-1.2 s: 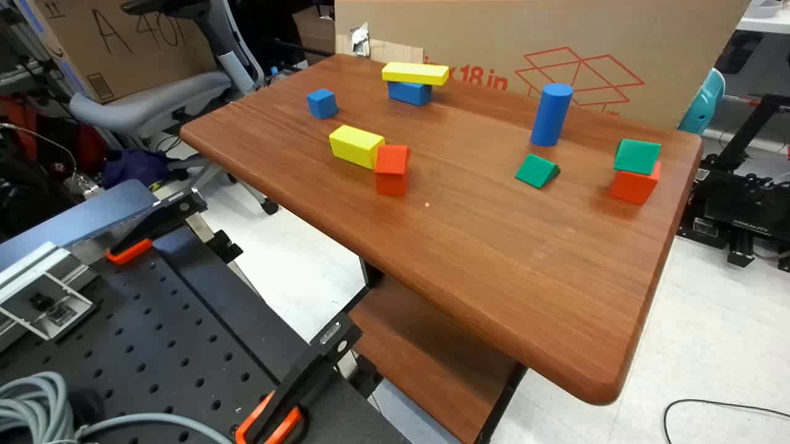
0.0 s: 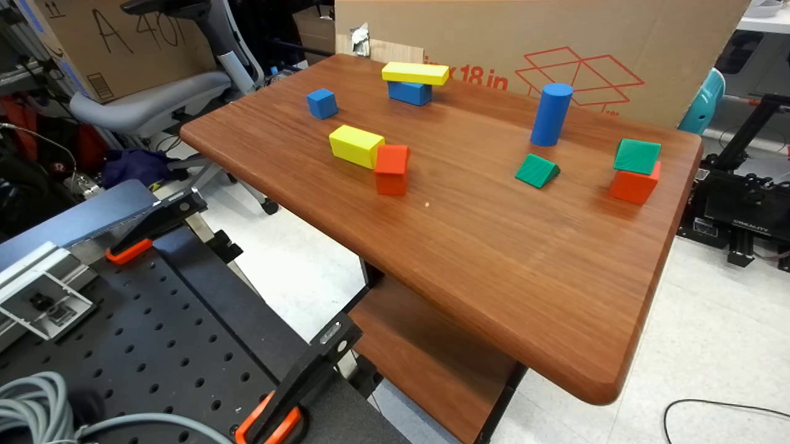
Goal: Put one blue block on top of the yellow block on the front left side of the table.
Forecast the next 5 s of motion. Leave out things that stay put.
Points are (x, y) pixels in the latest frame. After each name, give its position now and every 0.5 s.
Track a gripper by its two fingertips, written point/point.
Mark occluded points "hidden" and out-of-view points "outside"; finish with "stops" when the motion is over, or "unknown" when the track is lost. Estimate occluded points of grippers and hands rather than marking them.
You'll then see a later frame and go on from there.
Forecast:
small blue cube: (322, 104) (322, 104) (322, 104) (322, 104) (322, 104) (322, 104) (320, 103) (314, 94) (284, 53) (290, 31) (317, 64)
gripper: outside outside outside outside (332, 58)/(291, 40) (344, 90)/(307, 72) (338, 112)/(310, 98) (326, 103)/(314, 97) (297, 58)/(284, 52) (305, 38)/(288, 32) (342, 77)/(322, 70)

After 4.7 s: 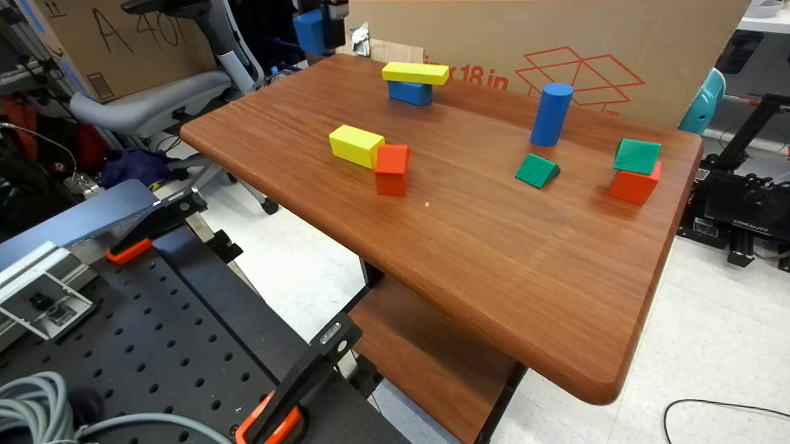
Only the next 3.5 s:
small blue cube: (314, 32) (320, 91) (336, 94) (349, 102) (354, 115) stops
gripper: (334, 46)/(315, 40) (342, 106)/(322, 100) (356, 110)/(335, 104) (369, 114)/(349, 108) (374, 124)/(354, 120) (372, 130)/(352, 126) (377, 132)/(342, 124) (352, 28)/(293, 26)

